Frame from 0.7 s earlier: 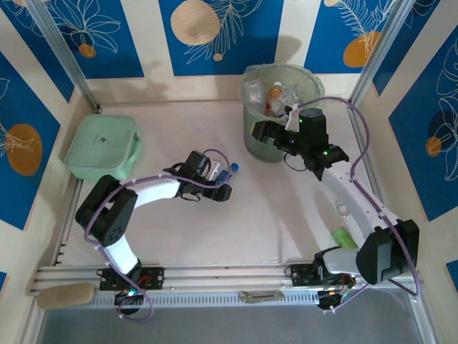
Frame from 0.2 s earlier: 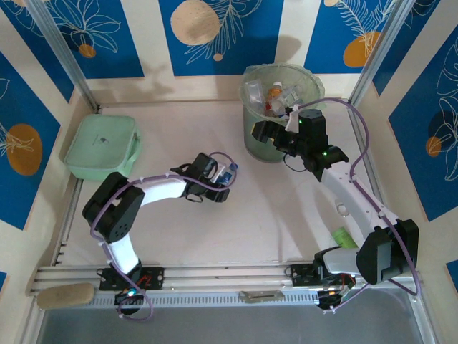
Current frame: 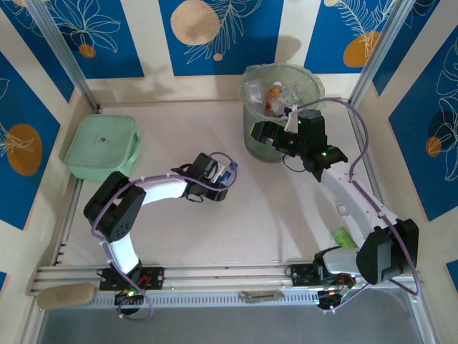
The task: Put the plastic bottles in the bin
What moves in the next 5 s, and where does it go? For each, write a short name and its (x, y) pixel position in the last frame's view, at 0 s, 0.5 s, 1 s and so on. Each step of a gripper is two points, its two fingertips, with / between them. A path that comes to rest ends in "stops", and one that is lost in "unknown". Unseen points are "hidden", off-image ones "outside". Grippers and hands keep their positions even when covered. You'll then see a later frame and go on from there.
clear plastic bottle with blue cap and label: (224, 177) (225, 167) (225, 157) (226, 153) (230, 151) (241, 134) (260, 105) (283, 85) (275, 90) (272, 92) (270, 93)
robot's left gripper: (215, 184)/(226, 190) (221, 170)/(232, 175) (225, 159)/(234, 164) (225, 160)/(234, 165) (219, 160)/(233, 167) (186, 160)/(206, 159) (178, 171)/(198, 164) (182, 172)/(201, 164) stops
robot's right gripper: (256, 127)/(274, 136) (247, 129)/(264, 137) (230, 139)/(246, 145) (223, 141)/(237, 146) (222, 144)/(231, 147) (233, 126)/(243, 128) (266, 80)/(279, 81) (279, 69)/(293, 72) (270, 79)/(283, 81) (271, 74)/(292, 78) (268, 75)/(289, 78)

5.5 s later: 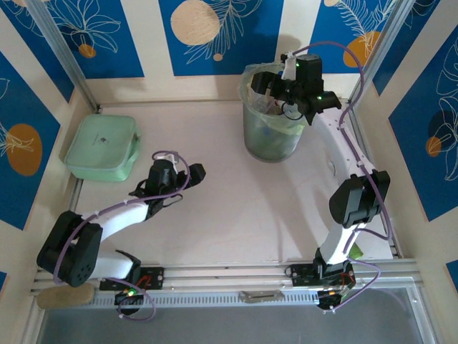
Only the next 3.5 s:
robot's left gripper: (184, 173)/(202, 165) (173, 171)/(194, 163) (148, 164)/(171, 155) (138, 151)/(164, 145) (132, 152)/(158, 150) (134, 158)/(160, 159) stops
robot's right gripper: (258, 79)/(276, 85) (264, 77)/(283, 84) (308, 118)/(331, 127) (313, 165)/(335, 175) (299, 164)/(321, 168) (299, 160)/(322, 163) stops

